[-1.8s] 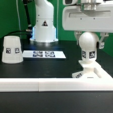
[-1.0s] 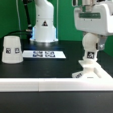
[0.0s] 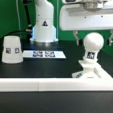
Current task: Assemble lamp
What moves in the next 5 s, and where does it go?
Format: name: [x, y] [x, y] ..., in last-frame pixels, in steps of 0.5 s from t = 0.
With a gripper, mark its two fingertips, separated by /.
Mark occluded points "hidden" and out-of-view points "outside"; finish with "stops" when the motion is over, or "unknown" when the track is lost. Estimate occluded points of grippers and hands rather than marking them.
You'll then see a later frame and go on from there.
white lamp bulb: [93, 47] [93, 47] [93, 47] [92, 47] [92, 47] [92, 47] [88, 47] [88, 47] [88, 47] [89, 47] [89, 47]
white lamp base: [89, 73] [89, 73] [89, 73] [89, 73] [89, 73] [89, 73] [86, 73] [86, 73] [87, 73] [88, 73] [89, 73]
gripper: [82, 45]/[106, 45] [84, 46]/[104, 44] [86, 47]/[98, 44] [93, 48]/[93, 44] [96, 48]/[90, 44] [94, 48]/[90, 45] [85, 48]/[89, 45] [82, 47]/[93, 46] [79, 47]/[95, 47] [79, 47]/[99, 47] [80, 47]/[99, 48]

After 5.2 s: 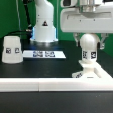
white lamp bulb: [90, 47] [91, 48] [91, 48] [91, 48] [91, 48] [90, 48] [89, 48] [87, 48] [86, 48] [86, 48] [87, 48]
white lamp base: [89, 73] [89, 73] [89, 73] [89, 73] [89, 73] [88, 73] [87, 73] [86, 73] [84, 72] [85, 72] [87, 72]
gripper: [83, 47]/[99, 48] [88, 47]/[99, 50] [86, 45]/[105, 46] [83, 46]/[106, 45] [81, 48]/[102, 45] [81, 49]/[97, 45] [86, 49]/[90, 46] [89, 49]/[86, 45] [87, 49]/[85, 46] [79, 48]/[87, 47] [77, 48]/[91, 47]

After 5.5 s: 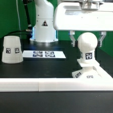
white lamp bulb: [88, 47] [87, 48] [88, 48] [89, 48] [91, 49] [91, 49] [91, 49] [91, 49] [91, 49] [91, 49] [90, 49]
gripper: [77, 46]/[95, 46] [77, 47]/[96, 47] [79, 47]/[97, 48] [84, 48]/[97, 50] [83, 48]/[99, 49] [79, 48]/[102, 47] [80, 49]/[103, 47] [83, 49]/[99, 46] [85, 50]/[92, 47] [91, 49]/[90, 46] [90, 49]/[89, 46]

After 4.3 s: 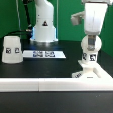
white lamp bulb: [91, 49] [90, 49] [89, 49] [89, 49] [90, 48] [90, 48] [91, 48] [91, 49] [91, 48] [88, 49] [88, 49]
white lamp base: [88, 73] [88, 73] [87, 73] [87, 72] [88, 72] [88, 72] [89, 72] [89, 72] [87, 71] [86, 73] [86, 73]
gripper: [91, 50]/[92, 46] [91, 49]/[89, 46] [86, 49]/[89, 47] [83, 48]/[94, 48] [81, 47]/[97, 47] [80, 49]/[99, 49] [80, 49]/[100, 48] [85, 49]/[102, 48] [87, 49]/[100, 48] [85, 49]/[101, 47] [80, 45]/[102, 43]

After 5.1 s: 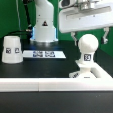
gripper: [80, 45]/[102, 43] [76, 43]/[97, 42] [67, 44]/[89, 43] [28, 42]/[48, 42] [17, 41]/[37, 41] [11, 36]/[30, 36] [12, 37]/[30, 36] [13, 37]/[30, 36] [13, 39]/[30, 39] [17, 40]/[27, 40] [21, 39]/[23, 39]

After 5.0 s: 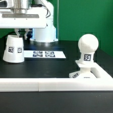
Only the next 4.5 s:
white lamp bulb: [88, 49] [88, 49] [88, 49] [88, 49] [87, 49] [86, 49] [84, 49] [84, 49] hidden hidden
white lamp base: [86, 73] [86, 73] [86, 73] [86, 73] [85, 73] [84, 73] [82, 73] [81, 73] [79, 72] [77, 72]
white lamp shade: [14, 49] [33, 43] [48, 30] [51, 28] [60, 25] [69, 32] [78, 38] [82, 43] [80, 46] [78, 50]
gripper: [21, 39]/[23, 39] [38, 33]/[39, 33] [54, 18]/[55, 18] [54, 17]/[55, 16] outside outside [96, 19]/[98, 19] [91, 31]/[93, 31] [86, 32]/[91, 32] [77, 26]/[100, 25]

